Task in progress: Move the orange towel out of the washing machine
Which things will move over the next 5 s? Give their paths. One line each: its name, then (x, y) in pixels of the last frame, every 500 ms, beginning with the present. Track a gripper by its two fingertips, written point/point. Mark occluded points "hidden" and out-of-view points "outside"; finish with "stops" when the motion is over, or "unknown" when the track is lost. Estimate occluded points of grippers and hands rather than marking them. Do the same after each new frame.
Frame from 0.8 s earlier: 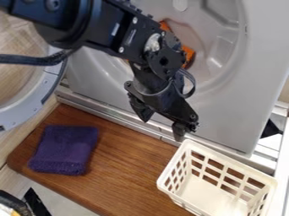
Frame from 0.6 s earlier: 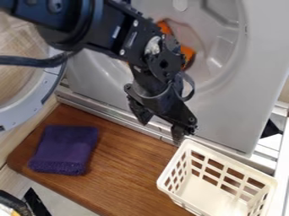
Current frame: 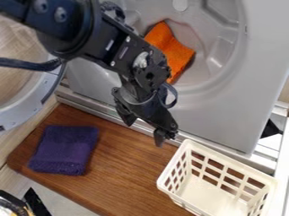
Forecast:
orange towel: (160, 54) (160, 54) (160, 54) (160, 54) (160, 54) (160, 54) (160, 55) (156, 66) (150, 86) (144, 105) (140, 122)
black robot gripper: (129, 126)/(159, 146) (135, 109)/(162, 128) (140, 94)/(166, 111) (144, 78)/(170, 94) (148, 76)/(168, 88) (152, 78)/(166, 85) (156, 79)/(164, 83) (153, 86)/(159, 88) (146, 96)/(151, 98) (139, 106)/(144, 108) (133, 119)/(139, 121)

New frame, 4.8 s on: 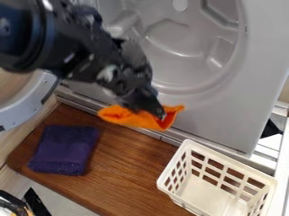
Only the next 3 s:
orange towel: (140, 117) (138, 131) (136, 145) (134, 159) (134, 164) (135, 168) (136, 170)
black robot gripper: (134, 112)/(140, 115) (132, 128)/(137, 131) (129, 145)/(135, 147) (126, 161)/(133, 164) (123, 152)/(138, 158) (119, 136)/(144, 148) (116, 127)/(148, 142)

